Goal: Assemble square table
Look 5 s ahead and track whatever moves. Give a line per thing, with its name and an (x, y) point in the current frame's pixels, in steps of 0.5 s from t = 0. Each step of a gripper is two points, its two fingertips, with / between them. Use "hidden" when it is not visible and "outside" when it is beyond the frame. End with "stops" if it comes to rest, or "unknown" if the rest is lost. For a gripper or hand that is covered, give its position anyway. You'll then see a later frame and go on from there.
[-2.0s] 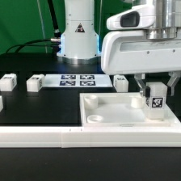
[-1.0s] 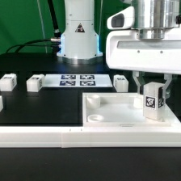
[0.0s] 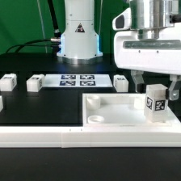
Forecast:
white table leg with tags: (156, 104) (157, 104) (157, 104) (157, 104) (156, 104) (154, 104) (153, 104) (154, 103) (153, 102) stops
white square tabletop: (125, 112) (125, 112) (125, 112) (125, 112) (124, 112) (124, 112) (125, 112) (124, 112) (121, 110) stops
gripper: (144, 92)/(168, 97) (140, 93)/(174, 95) (141, 93)/(177, 94) (138, 95)/(171, 94) (147, 94)/(163, 94) (146, 95)/(162, 95) (149, 94)/(163, 95) (153, 93)/(163, 95) (152, 93)/(166, 96) (145, 93)/(174, 96) (141, 95)/(176, 96)

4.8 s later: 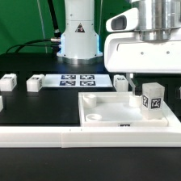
gripper: (141, 94)/(175, 97) (140, 96)/(175, 96) (139, 97)/(172, 95) (141, 97)/(168, 95) (147, 97)/(162, 96) (146, 96)/(162, 97) (145, 95)/(158, 97) (147, 94)/(155, 97) (150, 93)/(153, 97) (149, 92)/(153, 99) (144, 91)/(159, 100)

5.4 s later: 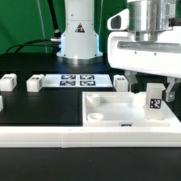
white table leg with tags: (155, 102) (155, 102) (155, 102) (154, 102) (152, 102) (144, 102) (143, 102) stops
white square tabletop: (124, 110) (124, 110) (124, 110) (123, 110) (122, 110) (116, 109) (114, 109) stops
gripper: (138, 92)/(164, 98) (134, 93)/(168, 96) (137, 94)/(172, 95) (143, 94)/(164, 95) (145, 94)/(160, 95) (137, 93)/(152, 96) (134, 86)/(165, 91) (122, 73)/(157, 75) (124, 71)/(159, 73) (122, 64)/(156, 65) (115, 65)/(147, 64)

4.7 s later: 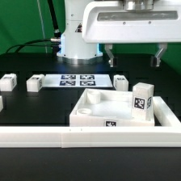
gripper: (119, 65)/(152, 65) (115, 65)/(147, 64) (119, 68)/(148, 66) (117, 67)/(144, 66) (115, 71)/(140, 69) (112, 73)/(136, 72) (112, 74)/(135, 73) (112, 74)/(135, 73) (112, 74)/(135, 73) (110, 73)/(133, 71) (109, 75)/(132, 74)

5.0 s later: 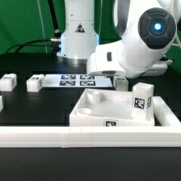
white table leg with tags: (121, 83) (121, 83) (120, 83) (118, 83) (115, 72) (112, 61) (113, 60) (114, 60) (111, 60) (102, 60) (94, 62)
gripper: (109, 75)/(132, 74) (107, 80)/(129, 80) (109, 81)/(126, 81) (111, 81)/(121, 81) (108, 67)/(119, 67) (106, 57)/(116, 57) (106, 60)/(118, 60) (107, 57)/(120, 57) (104, 58)/(117, 58) (95, 57)/(108, 57) (81, 56)/(95, 57)

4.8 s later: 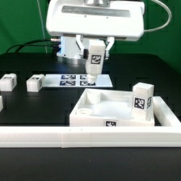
white table leg with tags: (143, 102) (143, 102) (143, 102) (143, 102) (143, 102) (143, 102) (143, 102) (143, 101) (140, 101) (135, 102) (130, 103)
white square tabletop: (114, 109) (114, 109) (114, 109) (114, 109) (114, 109) (114, 109) (114, 109) (115, 109) (112, 108) (107, 109) (103, 109)
white table leg with tags: (95, 61) (92, 63) (85, 66) (80, 73) (88, 81) (84, 83) (82, 88) (88, 93) (85, 94) (81, 94) (77, 94)
gripper: (87, 57)/(100, 58) (81, 60)/(95, 60) (80, 62)/(95, 63) (70, 69)/(85, 69) (79, 77)/(94, 78) (75, 79)/(90, 80) (73, 84)/(88, 85) (79, 89)/(94, 90) (77, 92)/(92, 92) (74, 91)/(89, 92) (62, 91)/(76, 93)

